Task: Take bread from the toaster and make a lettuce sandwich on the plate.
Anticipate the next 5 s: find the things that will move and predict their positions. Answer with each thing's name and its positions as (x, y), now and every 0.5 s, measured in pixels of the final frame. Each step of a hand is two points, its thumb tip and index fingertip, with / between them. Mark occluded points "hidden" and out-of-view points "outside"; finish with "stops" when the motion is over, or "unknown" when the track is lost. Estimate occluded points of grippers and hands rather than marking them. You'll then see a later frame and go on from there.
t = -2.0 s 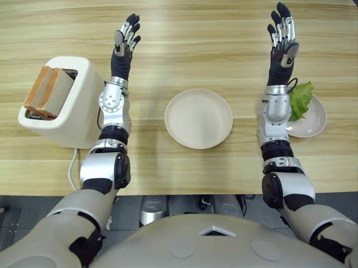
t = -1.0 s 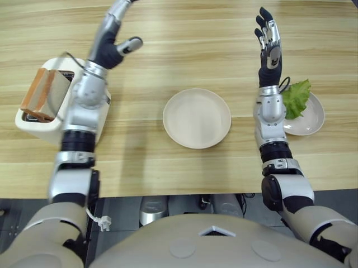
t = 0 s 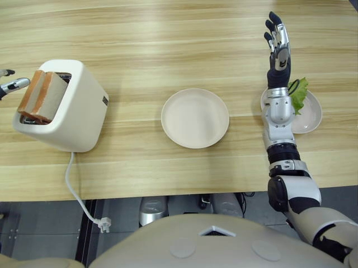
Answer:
bread slice: (36, 95) (33, 90) (30, 85) (50, 35) (139, 66) (173, 93) (190, 114) (200, 118) stops
green lettuce leaf: (289, 98) (289, 98) (289, 98) (291, 100) (292, 100) (291, 100) (291, 100) (290, 100) (290, 95) (289, 89) (253, 86)
left robot hand: (29, 82)/(15, 72) (30, 80)/(18, 68) (30, 78)/(21, 63) (36, 16)/(36, 13) (132, 50)/(129, 40) (172, 80)/(169, 68) (192, 102)/(192, 92) (195, 86)/(201, 83) (186, 75)/(196, 70) (173, 66)/(187, 57) (158, 49)/(173, 36)
right robot hand: (284, 49)/(271, 12) (286, 49)/(273, 13) (289, 50)/(275, 13) (302, 46)/(287, 6) (303, 54)/(308, 18) (295, 84)/(304, 51) (285, 118)/(293, 87) (294, 115)/(293, 101) (298, 103)/(296, 91) (302, 88)/(301, 74) (268, 81)/(266, 68)

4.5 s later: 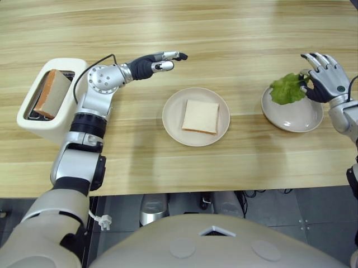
bread slice: (53, 94) (53, 94) (53, 94) hidden (50, 96) (48, 96) (46, 97) (44, 99) (46, 96) (46, 96) (46, 89)
green lettuce leaf: (289, 89) (253, 86) (216, 83) (203, 109) (197, 111) stops
left robot hand: (173, 66)/(187, 57) (158, 49)/(173, 36) (143, 32)/(159, 15) (131, 27)/(149, 2) (110, 22)/(95, 0) (86, 68)/(72, 44) (70, 89)/(51, 71) (66, 92)/(45, 73) (50, 90)/(24, 74) (65, 98)/(41, 79) (52, 87)/(40, 71)
right robot hand: (302, 88)/(301, 74) (268, 81)/(266, 68) (233, 74)/(230, 61) (218, 107)/(215, 98) (213, 111)/(208, 103) (209, 122)/(196, 95) (219, 117)/(210, 82) (224, 114)/(216, 77) stops

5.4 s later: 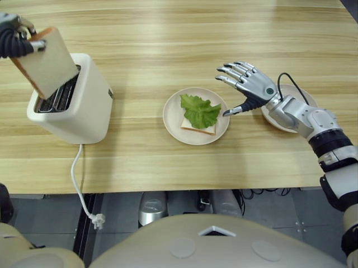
bread slice: (200, 118) (200, 118) (200, 118) (201, 118) (203, 119) (205, 119) (207, 120) (207, 120) (207, 119) (205, 118) (202, 118)
bread slice: (45, 63) (110, 79) (176, 95) (195, 105) (204, 113) (206, 115) (207, 116) (207, 115) (207, 115) (206, 114) (203, 114)
left robot hand: (45, 45)/(34, 31) (111, 63)/(105, 51) (177, 82)/(175, 71) (198, 92)/(197, 82) (207, 101)/(207, 90) (210, 103)/(210, 92) (208, 105)/(208, 93) (193, 109)/(194, 99) (177, 114)/(180, 105) (169, 134)/(175, 125) (173, 150)/(179, 141)
right robot hand: (223, 114)/(215, 78) (229, 110)/(223, 73) (235, 106)/(230, 68) (235, 106)/(228, 67) (232, 107)/(223, 67) (229, 131)/(212, 96) (226, 152)/(203, 124) (224, 141)/(208, 121) (222, 130)/(212, 117) (227, 138)/(218, 130) (224, 155)/(216, 147)

